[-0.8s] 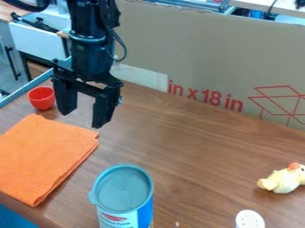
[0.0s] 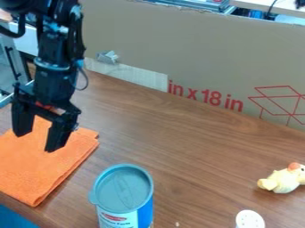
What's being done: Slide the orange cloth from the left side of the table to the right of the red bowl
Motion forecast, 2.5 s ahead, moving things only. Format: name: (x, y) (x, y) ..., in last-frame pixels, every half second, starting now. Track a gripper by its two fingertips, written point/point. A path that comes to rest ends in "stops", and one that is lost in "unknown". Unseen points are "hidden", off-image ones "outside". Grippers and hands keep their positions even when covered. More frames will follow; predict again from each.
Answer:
orange cloth: (34, 155) (34, 155) (34, 155) (66, 145) (99, 134) (124, 126)
black robot gripper: (22, 135)/(53, 150) (11, 143)/(36, 159) (18, 159)/(39, 172) (51, 148)/(71, 159) (84, 136)/(103, 147) (110, 127)/(129, 137)

